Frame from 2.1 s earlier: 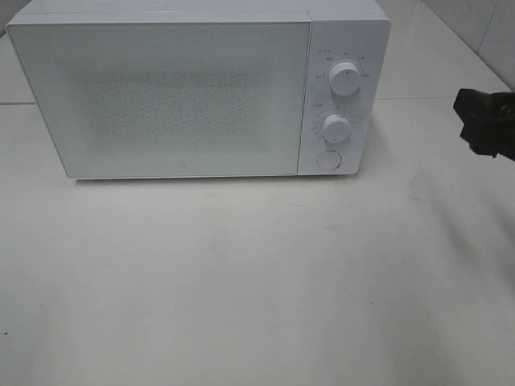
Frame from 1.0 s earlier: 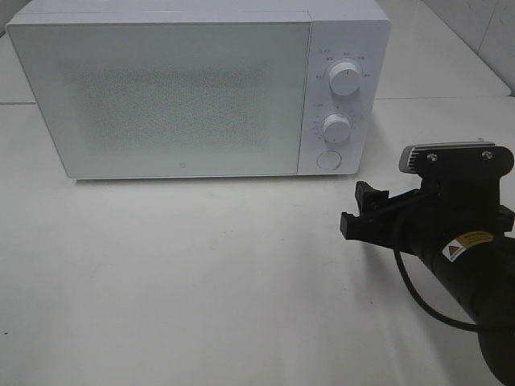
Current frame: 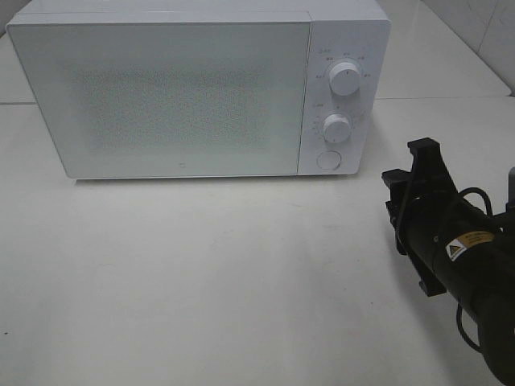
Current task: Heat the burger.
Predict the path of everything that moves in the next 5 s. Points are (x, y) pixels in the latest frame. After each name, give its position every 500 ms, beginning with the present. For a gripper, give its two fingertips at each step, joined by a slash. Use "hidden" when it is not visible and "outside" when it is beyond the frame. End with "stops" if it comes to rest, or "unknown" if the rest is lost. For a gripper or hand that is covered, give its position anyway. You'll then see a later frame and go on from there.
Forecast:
white microwave door: (171, 100) (171, 100) (171, 100) (171, 100) (171, 100) (171, 100) (171, 100) (171, 100) (171, 100) (171, 100) (159, 132)
right gripper: (389, 207)/(385, 176) (381, 206)/(377, 185) (367, 203)/(364, 190) (337, 191)/(336, 180) (331, 173)/(330, 162) (326, 166)/(325, 159) (325, 165)/(324, 158) stops

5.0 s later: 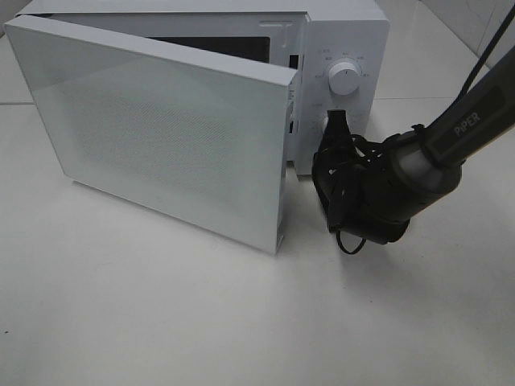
white microwave door: (159, 132) (105, 170) (93, 179) stops
right gripper: (324, 162)/(323, 156) (324, 162)/(323, 155) (326, 160)/(325, 152) (324, 166)/(324, 159) (317, 183)/(308, 156) (315, 214)/(288, 165) (347, 238)/(318, 215) (369, 239)/(355, 227) (371, 225)/(367, 215) (359, 218)/(362, 207) (339, 216)/(348, 201)

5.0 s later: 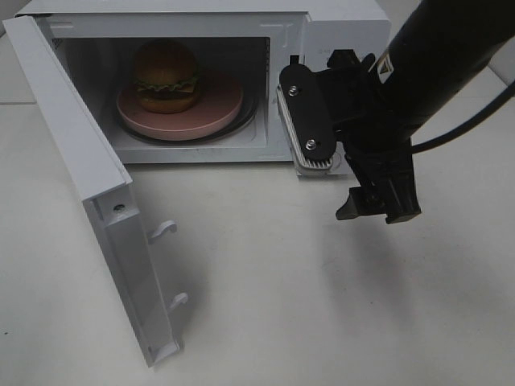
pink plate: (180, 104) (180, 104) (180, 104) (180, 104) (180, 104) (181, 103) (182, 101) (183, 100) (189, 110) (193, 120) (197, 127)
burger: (167, 77) (167, 77) (167, 77) (167, 77) (167, 77) (168, 76) (170, 75) (171, 73) (178, 81) (184, 89) (185, 94)
right gripper: (339, 216)/(348, 201) (280, 185)/(286, 167) (237, 164)/(241, 144) (208, 158)/(212, 135) (190, 151)/(193, 123) (187, 144)/(190, 120) (190, 136)/(191, 119) (192, 129)/(192, 118) (197, 139)/(197, 128) (207, 149)/(207, 138) (224, 154)/(224, 142)

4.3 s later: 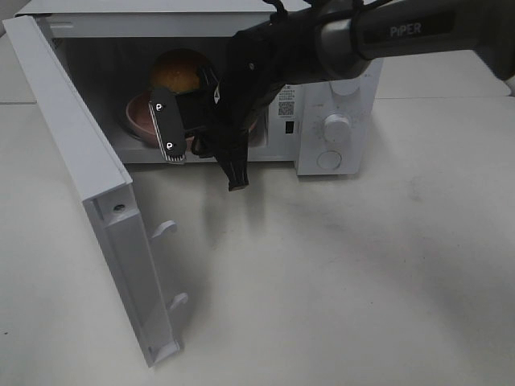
pink plate: (192, 118) (196, 125) (199, 131) (220, 144) (259, 160) (310, 171) (367, 180) (426, 188) (504, 175) (513, 170) hidden
burger: (183, 88) (185, 92) (186, 97) (203, 107) (242, 119) (291, 124) (344, 127) (399, 129) (487, 120) hidden hidden
right gripper: (201, 147)/(201, 136) (218, 152)/(218, 141) (235, 157)/(235, 146) (267, 172)/(267, 159) (308, 195)/(307, 180) (357, 221)/(355, 203) (411, 247)/(405, 227) (460, 273)/(452, 250) outside outside outside

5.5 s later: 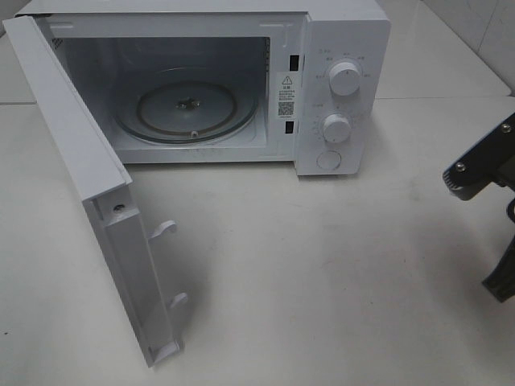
right gripper: outside (513, 277)/(513, 261) (503, 286)/(501, 270) (492, 288)/(494, 271) (481, 289)/(490, 269) (471, 291)/(487, 267) (474, 289)/(501, 261) (475, 280)/(513, 251) outside outside outside

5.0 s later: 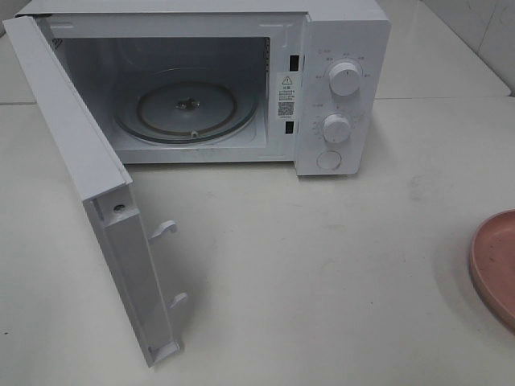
white microwave door: (93, 179) (93, 179) (93, 179) (93, 179) (93, 179) (93, 179) (93, 179) (97, 177) (112, 167) (150, 141) (162, 127)
left gripper: outside outside outside outside outside outside outside outside (85, 169)/(94, 227) (142, 156)/(153, 211) (158, 126)/(178, 171)

